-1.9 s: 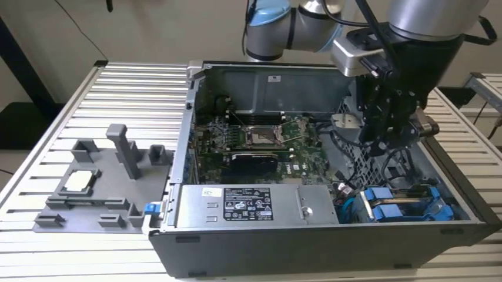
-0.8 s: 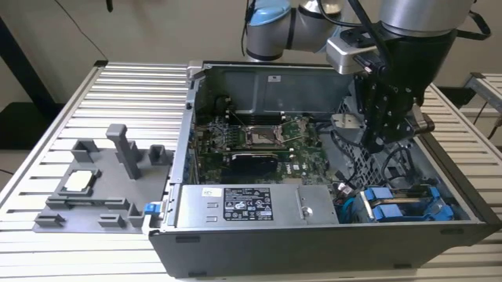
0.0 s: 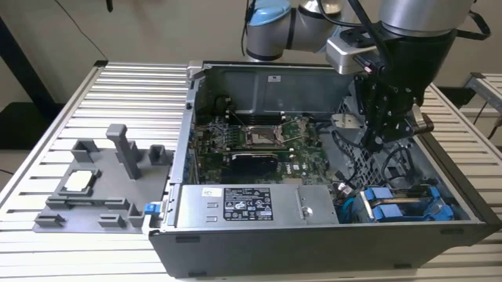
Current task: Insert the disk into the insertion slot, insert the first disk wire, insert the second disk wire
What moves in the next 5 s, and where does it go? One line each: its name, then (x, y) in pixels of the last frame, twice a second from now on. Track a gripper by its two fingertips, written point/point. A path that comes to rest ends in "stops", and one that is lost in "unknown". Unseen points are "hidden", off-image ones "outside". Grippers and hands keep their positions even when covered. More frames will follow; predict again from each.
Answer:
gripper: (371, 145)/(374, 149) (370, 144)/(374, 148) (368, 141)/(374, 148) (370, 144)/(376, 150) (373, 148)/(373, 148) (374, 144)/(375, 146) (370, 139)/(376, 145) (371, 136)/(378, 143) (366, 135)/(375, 144) (365, 137)/(374, 147) (367, 140)/(373, 145)

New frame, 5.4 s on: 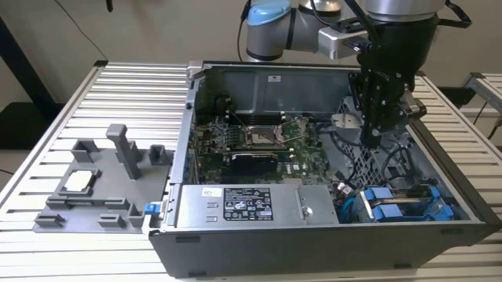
black disk wire: (344, 141) (344, 141) (345, 142) (351, 144) (358, 146) (365, 150) (372, 153) (377, 155) (382, 157) (378, 155) (374, 153)
gripper: (368, 141)/(372, 145) (369, 142)/(371, 144) (371, 144)/(374, 146) (378, 149)/(380, 151) (385, 154)/(387, 157) (393, 161)/(395, 164) (401, 169)/(404, 172) (410, 178)/(413, 181) (414, 183)/(417, 186) (409, 177)/(412, 180) (404, 169)/(406, 172)

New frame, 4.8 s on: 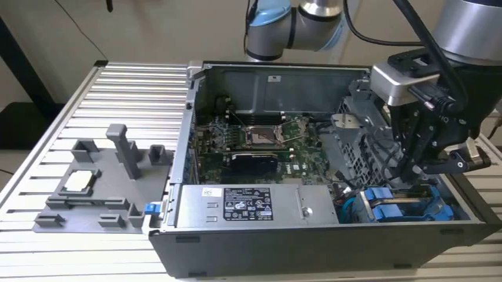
gripper: (406, 172)/(408, 175) (401, 164)/(404, 167) (403, 167)/(405, 170) (405, 172)/(407, 175) (410, 176)/(412, 179) (416, 179)/(418, 182) (415, 177)/(417, 180) (413, 178)/(415, 181) stops

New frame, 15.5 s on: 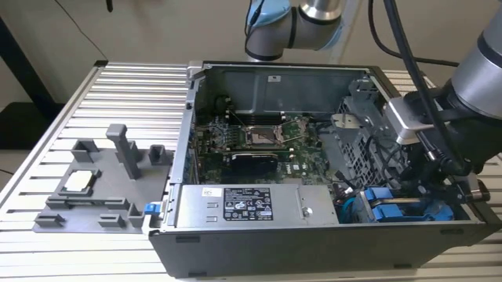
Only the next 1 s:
gripper: (409, 177)/(416, 189) (415, 170)/(422, 183) (418, 166)/(426, 179)

